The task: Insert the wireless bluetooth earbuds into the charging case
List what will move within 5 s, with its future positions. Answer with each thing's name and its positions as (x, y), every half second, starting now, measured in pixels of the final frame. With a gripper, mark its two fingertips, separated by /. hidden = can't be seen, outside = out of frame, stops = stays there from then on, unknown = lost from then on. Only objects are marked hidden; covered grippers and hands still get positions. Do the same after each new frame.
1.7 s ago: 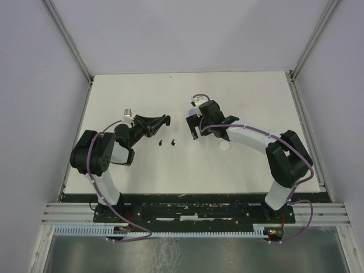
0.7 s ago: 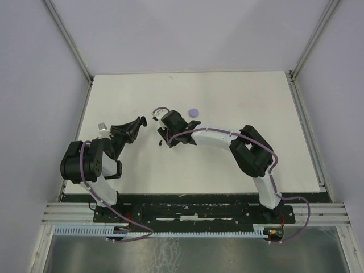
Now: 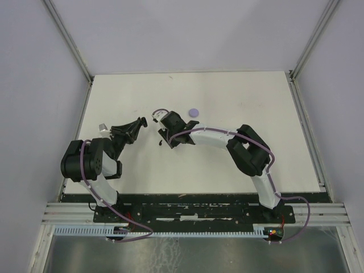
black round charging case: (144, 122) (144, 122) (145, 122) (145, 122) (148, 121) (159, 115) (176, 116) (181, 115) (185, 113) (188, 112) (191, 112)
robot's left gripper: (140, 123)/(139, 121) (140, 123)/(139, 121) (140, 123)/(139, 121) (140, 123)/(139, 121) (143, 123)/(142, 120) (157, 114)/(156, 112) (172, 115)/(172, 113) (179, 116)/(179, 114) (181, 113)/(181, 111) (186, 111)/(186, 109) (188, 111)/(188, 109)
robot's right gripper: (169, 144)/(173, 140) (170, 144)/(174, 141) (171, 144)/(174, 141) (172, 143)/(174, 141) (176, 137)/(178, 136) (197, 122)/(199, 123) (197, 108)/(198, 110) (196, 103)/(197, 104) stops

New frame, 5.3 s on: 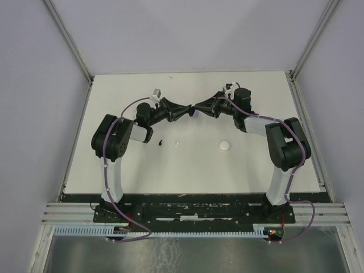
black round charging case: (192, 111) (193, 110) (193, 110) (193, 112) (193, 111) (194, 110) (194, 110) (194, 110) (195, 112) (197, 115) (192, 119)
robot's left gripper: (189, 110)/(189, 108) (191, 109)/(191, 108) (191, 110)/(191, 108) (191, 111)/(191, 110) (191, 111)/(191, 109) (191, 110)/(191, 108) (189, 108)/(189, 106) (190, 108)/(190, 106) (192, 112)/(193, 110) (195, 114)/(196, 112) (194, 119)/(194, 118)
robot's right gripper: (196, 106)/(197, 108) (196, 108)/(197, 109) (196, 108)/(197, 110) (196, 109)/(197, 110) (197, 110)/(197, 111) (199, 106)/(201, 112) (206, 114)/(216, 119) (203, 123)/(221, 121) (204, 123)/(222, 120) stops

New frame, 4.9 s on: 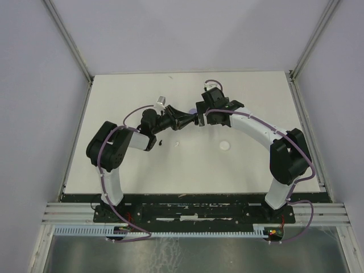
black round charging case: (197, 119) (176, 116) (157, 114) (144, 118) (138, 118) (137, 118) (137, 118) (137, 119) (138, 119) (142, 118) (144, 119)
robot's left gripper: (194, 119)/(194, 117) (187, 113)/(187, 111) (153, 115)/(153, 113) (139, 119)/(139, 117) (134, 120)/(134, 117) (133, 120)/(132, 117) (133, 120)/(132, 118) (133, 119)/(132, 117) (133, 119)/(133, 117) (137, 120)/(137, 118) (141, 120)/(141, 117)
robot's right gripper: (203, 122)/(222, 118) (207, 125)/(225, 122) (176, 138)/(190, 131) (158, 139)/(168, 133) (156, 145)/(163, 140) (157, 146)/(163, 142) (158, 145)/(162, 142) (162, 142)/(164, 141) (183, 132)/(184, 131) (198, 131)/(200, 131) (199, 134)/(206, 134)

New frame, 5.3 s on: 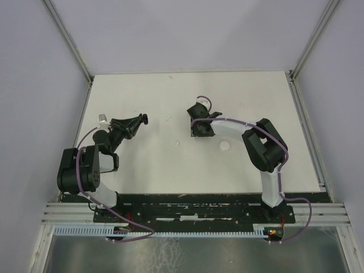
black round charging case: (145, 119) (145, 119) (146, 119) (147, 119) (156, 115) (158, 116) (159, 117) (160, 117) (163, 117) (175, 117) (186, 121)
black earbud: hidden hidden hidden hidden (200, 136) (200, 136) (200, 136) (200, 136) (201, 135) (204, 129) hidden
robot's left gripper: (141, 120)/(141, 117) (142, 120)/(141, 118) (142, 120)/(141, 118) (143, 120)/(142, 117) (153, 116)/(153, 114) (155, 116)/(155, 114) (156, 117)/(156, 115) (156, 117)/(156, 115) (157, 117)/(157, 115) (173, 117)/(173, 115) (183, 120)/(183, 118)
robot's right gripper: (196, 134)/(206, 134) (193, 136)/(204, 135) (188, 138)/(199, 137) (191, 136)/(200, 133) (198, 129)/(206, 127) (194, 132)/(202, 130) (197, 135)/(203, 133) (198, 135)/(203, 134) (199, 134)/(201, 134) (204, 121)/(205, 121) (200, 115)/(202, 114)

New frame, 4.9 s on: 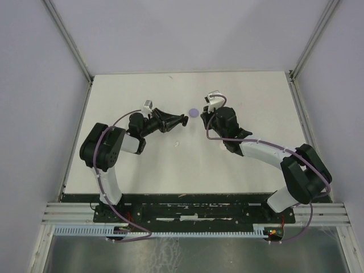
black round charging case: (185, 121) (192, 122) (193, 121) (193, 121) (193, 121) (194, 121) (194, 120) (194, 119) (194, 118) (192, 114) (198, 111)
robot's left gripper: (181, 120)/(182, 118) (189, 121)/(189, 119) (190, 120)/(189, 117) (190, 120)/(190, 117) (190, 120)/(190, 117) (190, 119)/(190, 116) (191, 118)/(191, 115) (191, 118)/(191, 115) (191, 118)/(192, 116) (188, 113)/(188, 111) (198, 111)/(197, 108)
robot's right gripper: (202, 114)/(204, 114) (193, 111)/(194, 111) (193, 117)/(194, 116) (193, 119)/(194, 117) (192, 119)/(193, 118) (193, 119)/(194, 118) (193, 121)/(196, 119) (195, 115)/(206, 108) (208, 115)/(224, 111) (204, 130)/(222, 124) (194, 124)/(210, 118)

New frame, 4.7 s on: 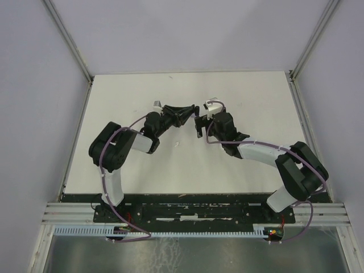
black round charging case: (197, 111) (199, 112) (200, 113) (202, 112) (201, 111) (199, 114) (192, 106) (182, 98) (181, 104) (179, 105) (178, 106)
robot's left gripper: (193, 110)/(192, 108) (197, 112)/(196, 109) (197, 112)/(196, 110) (197, 113)/(196, 110) (198, 111)/(197, 108) (196, 116)/(195, 114) (185, 106)/(185, 103) (180, 101)/(181, 99) (178, 105)/(179, 102) (175, 107)/(176, 103) (171, 108)/(173, 103)
robot's right gripper: (197, 125)/(213, 119) (196, 119)/(213, 114) (206, 118)/(224, 114) (206, 119)/(224, 114) (200, 122)/(217, 116) (204, 118)/(222, 113) (210, 114)/(229, 111) (216, 116)/(235, 113) (218, 128)/(237, 125) (217, 140)/(236, 138) (217, 147)/(234, 145)

